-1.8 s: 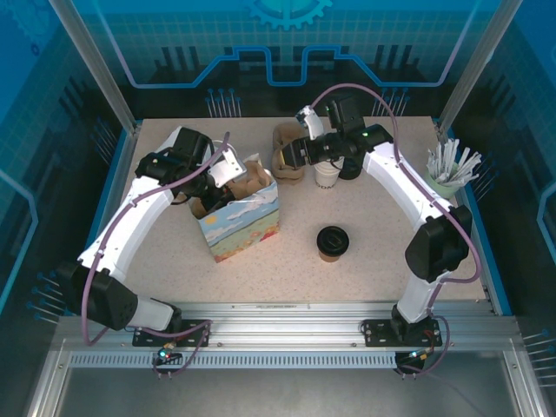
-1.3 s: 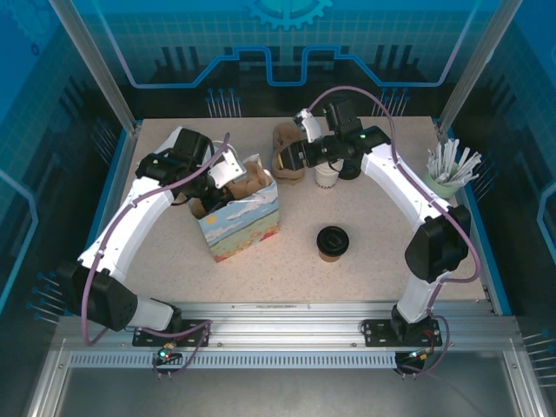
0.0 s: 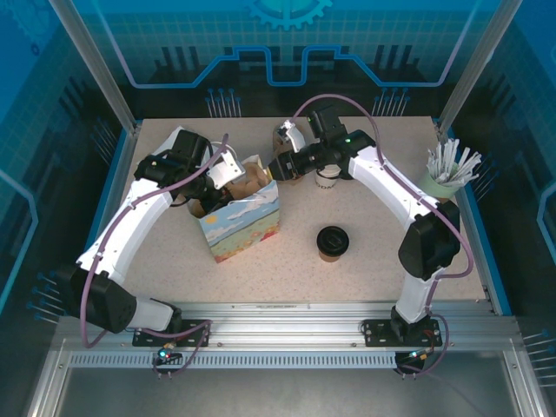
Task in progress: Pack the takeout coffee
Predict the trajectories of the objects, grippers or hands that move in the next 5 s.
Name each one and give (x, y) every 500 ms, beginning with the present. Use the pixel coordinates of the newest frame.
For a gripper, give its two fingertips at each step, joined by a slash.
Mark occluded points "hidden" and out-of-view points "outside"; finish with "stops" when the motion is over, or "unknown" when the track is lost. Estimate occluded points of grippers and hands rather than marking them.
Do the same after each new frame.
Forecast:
brown pulp cup carrier: (231, 192) (231, 192) (231, 192) (232, 194) (233, 197) (234, 199) (233, 200) (232, 203) (231, 205) (230, 207) (230, 210)
robot's left gripper: (228, 195)/(232, 200) (228, 195)/(232, 200) (228, 195)/(231, 200) (228, 196)/(232, 201) (234, 201)/(237, 206) (233, 200)/(237, 205) (232, 203)/(237, 209) (232, 205)/(236, 211) (230, 204)/(234, 210) (230, 207)/(234, 213) (228, 209)/(232, 216)
robot's right gripper: (268, 173)/(276, 170) (270, 172)/(277, 169) (274, 169)/(280, 167) (273, 159)/(285, 155) (285, 158)/(297, 154) (287, 161)/(299, 157) (288, 161)/(300, 157) (288, 163)/(300, 159) stops

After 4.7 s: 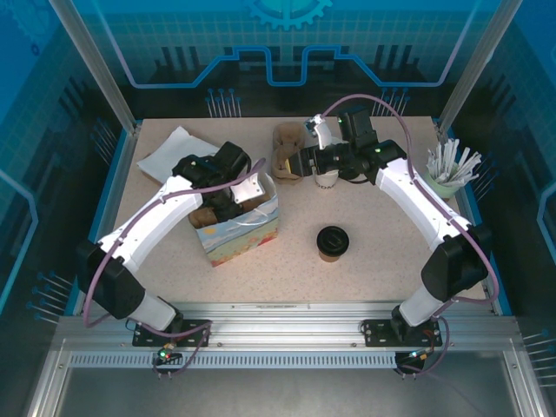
printed paper bag: (235, 215) (235, 216) (239, 213) (246, 207) (248, 202) (250, 200) (250, 199) (247, 199) (243, 198) stops
robot's left gripper: (230, 207)/(234, 214) (229, 211)/(232, 218) (236, 213)/(240, 219) (245, 213)/(249, 219) (248, 213)/(254, 220) (251, 215)/(258, 222) (250, 208)/(261, 220) (248, 190)/(263, 205) (242, 147)/(262, 161) (253, 150)/(270, 159) (290, 214)/(304, 224)
robot's right gripper: (287, 165)/(299, 161) (287, 166)/(299, 162) (288, 169)/(300, 165) (303, 180)/(316, 174) (302, 190)/(315, 182) (301, 190)/(315, 183) (302, 190)/(315, 182) (304, 190)/(317, 183) (316, 190)/(333, 182) (336, 227)/(357, 227) (329, 235)/(342, 237)

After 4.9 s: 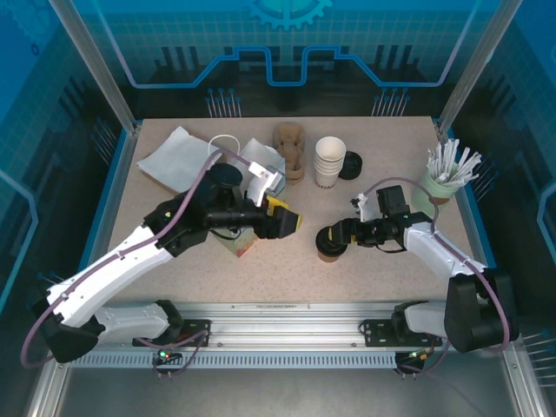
brown coffee cup with black lid: (331, 244) (320, 249) (309, 253) (300, 257) (300, 258) (300, 259) (300, 259) (300, 259) (299, 259) (306, 233) (273, 159)
robot's left gripper: (288, 208)/(302, 218) (287, 223)/(302, 233) (283, 243)/(298, 262) (293, 242)/(307, 267) (295, 243)/(307, 267) (295, 245)/(306, 268) (294, 244)/(305, 267) (294, 244)/(305, 267) (294, 246)/(303, 266) (292, 224)/(302, 246) (252, 144)/(270, 165)
robot's right gripper: (330, 235)/(344, 237) (310, 243)/(322, 244) (320, 222)/(336, 222) (349, 210)/(370, 212) (349, 214)/(370, 216) (348, 216)/(368, 218) (347, 217)/(367, 219) (347, 217)/(366, 219) (347, 218)/(366, 220) (349, 206)/(369, 208) (333, 196)/(353, 194)

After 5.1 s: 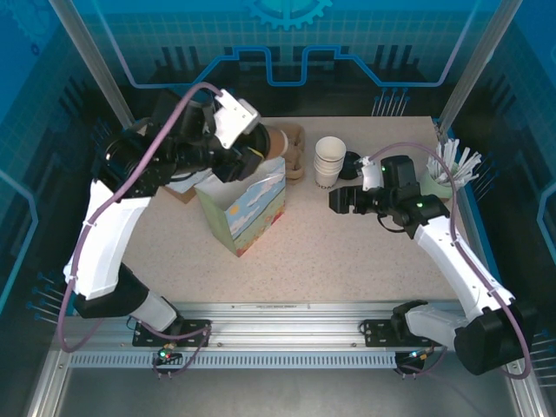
brown coffee cup with black lid: (265, 142) (242, 165) (229, 180) (226, 188) (225, 193) (225, 196) (226, 199) stops
robot's left gripper: (238, 137)/(257, 155) (211, 157)/(231, 171) (213, 171)/(232, 183) (216, 178)/(234, 190) (216, 183)/(233, 194) (218, 187)/(234, 199) (219, 190)/(234, 202) (219, 193)/(234, 205) (220, 197)/(234, 210) stops
robot's right gripper: (330, 197)/(351, 195) (324, 198)/(344, 196) (320, 200)/(340, 196) (318, 202)/(338, 198) (318, 203)/(338, 199) (317, 204)/(337, 200) (315, 206)/(335, 202) (315, 207)/(335, 202) (313, 208)/(334, 203) stops

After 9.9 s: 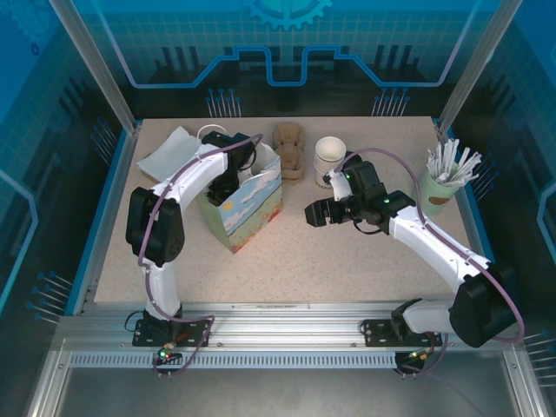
robot's left gripper: (224, 207)/(237, 218) (223, 206)/(238, 218) (222, 201)/(240, 214) (221, 189)/(240, 203) (222, 173)/(242, 188) (217, 141)/(241, 156) (265, 142)/(282, 149) (296, 175)/(312, 184) (303, 176)/(319, 187) stops
robot's right gripper: (307, 214)/(327, 209) (307, 214)/(327, 209) (306, 215)/(326, 210) (306, 216)/(326, 210) (305, 216)/(325, 210) (306, 213)/(326, 207) (349, 157)/(378, 152) (436, 130)/(466, 136) (444, 143)/(465, 147) (442, 143)/(454, 145) (446, 145)/(450, 146)

